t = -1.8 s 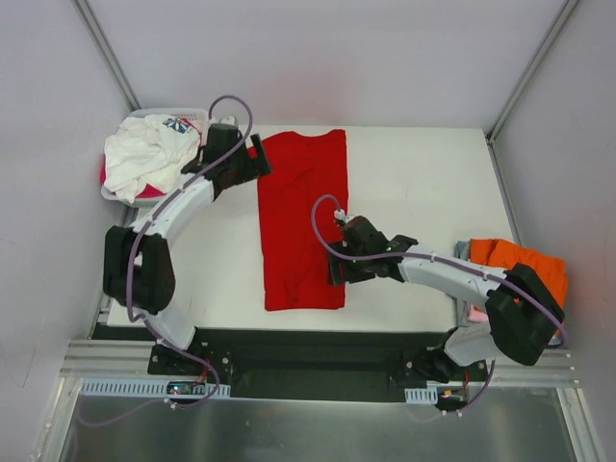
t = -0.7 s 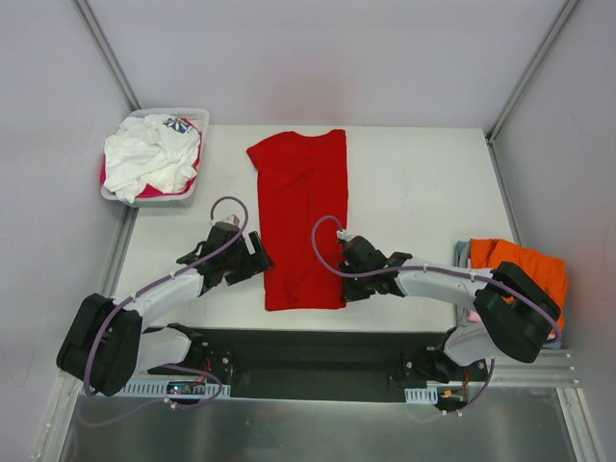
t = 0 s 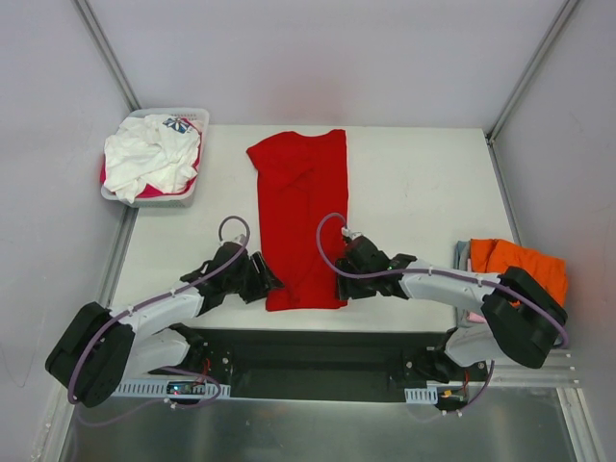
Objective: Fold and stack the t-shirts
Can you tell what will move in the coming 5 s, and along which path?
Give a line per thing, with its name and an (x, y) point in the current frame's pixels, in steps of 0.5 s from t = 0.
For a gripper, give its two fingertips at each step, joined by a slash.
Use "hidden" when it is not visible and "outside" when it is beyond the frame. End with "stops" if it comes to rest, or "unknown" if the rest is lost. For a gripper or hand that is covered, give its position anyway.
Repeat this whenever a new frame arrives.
red t-shirt: (302, 217) (302, 217) (301, 221) (299, 205) (299, 195) (299, 189) stops
robot's left gripper: (267, 295)/(279, 288) (269, 298)/(277, 293) (268, 301)/(269, 300) (265, 261)/(265, 261) (263, 213)/(264, 213) (256, 197)/(272, 190) (267, 213)/(270, 212) (276, 222)/(278, 222) (277, 209)/(280, 208) (279, 174)/(282, 173) (256, 175)/(271, 168)
robot's right gripper: (336, 296)/(350, 294) (330, 294)/(344, 292) (339, 295)/(339, 295) (334, 261)/(334, 261) (330, 220)/(330, 220) (324, 199)/(343, 201) (321, 217)/(323, 217) (321, 226)/(322, 226) (323, 219)/(325, 218) (323, 196)/(334, 195) (328, 208)/(348, 206)

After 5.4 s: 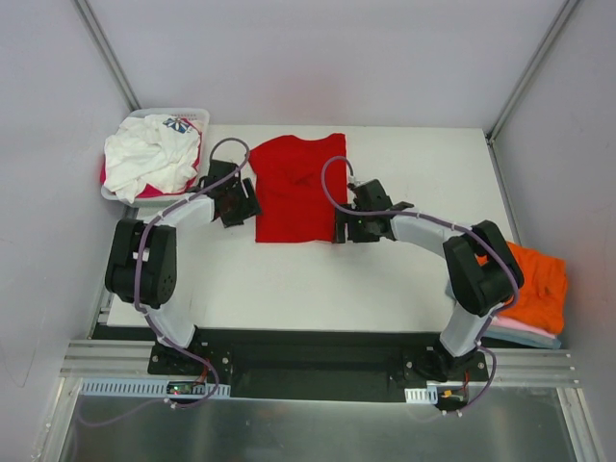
red t-shirt: (299, 189) (299, 189) (300, 191) (300, 205) (298, 222) (296, 220) (295, 205) (295, 202) stops
robot's left gripper: (244, 220)/(262, 212) (251, 232)/(269, 224) (263, 234)/(263, 233) (257, 256)/(257, 256) (251, 261)/(251, 260) (244, 255)/(245, 254) (254, 185)/(254, 184) (251, 170)/(271, 162) (237, 164)/(260, 156) (264, 181)/(269, 179) (268, 165)/(280, 160)
robot's right gripper: (334, 241)/(355, 240) (331, 235)/(342, 235) (341, 237)/(341, 237) (345, 242)/(345, 242) (349, 264)/(349, 264) (342, 239)/(342, 239) (343, 188)/(343, 188) (336, 170)/(353, 172) (340, 189)/(354, 190) (314, 182)/(316, 182) (316, 177)/(318, 177)

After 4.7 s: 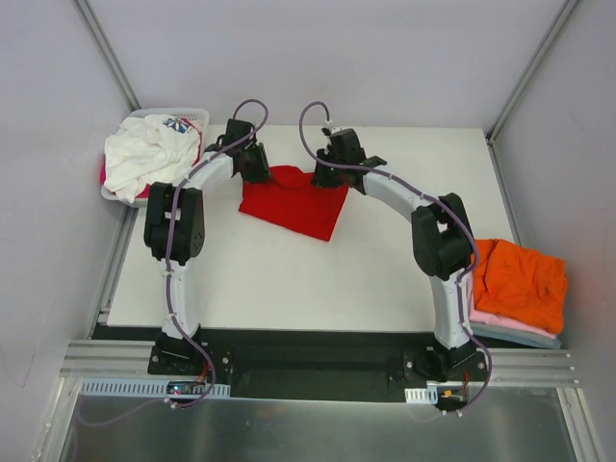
red t-shirt: (295, 200) (295, 199) (295, 199) (298, 200) (311, 205) (334, 210) (338, 211) (338, 211) (335, 211) (398, 223) (466, 244)
robot's left gripper: (268, 180)/(274, 178) (266, 167)/(279, 162) (231, 161)/(256, 152) (225, 195)/(253, 184) (220, 205)/(248, 194) (224, 212)/(251, 201) (226, 216)/(253, 206) (226, 218)/(253, 207) (226, 217)/(253, 206) (228, 215)/(255, 204) (235, 214)/(261, 204)
robot's right gripper: (313, 183)/(315, 183) (325, 173)/(327, 174) (348, 181)/(374, 189) (323, 209)/(347, 217) (344, 221)/(344, 221) (365, 210)/(390, 219) (361, 204)/(382, 212) (373, 209)/(398, 214) (372, 211)/(373, 211) (405, 209)/(405, 209) (518, 254)/(518, 254)

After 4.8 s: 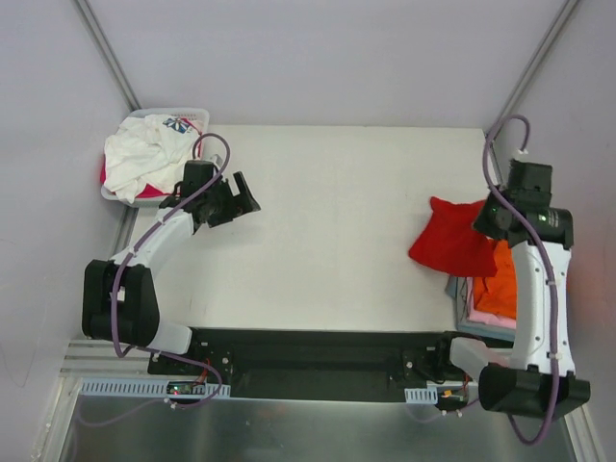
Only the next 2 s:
red t-shirt: (456, 238) (478, 251) (500, 264) (507, 269) (507, 269)
robot's left gripper: (233, 216)/(259, 206) (237, 209)/(262, 199) (240, 207)/(265, 196) (240, 207)/(266, 197) (229, 224)/(257, 213)
robot's right gripper: (478, 226)/(478, 226) (543, 275)/(543, 275) (572, 263)/(586, 284) (494, 202)/(528, 228) (387, 248)/(422, 248)

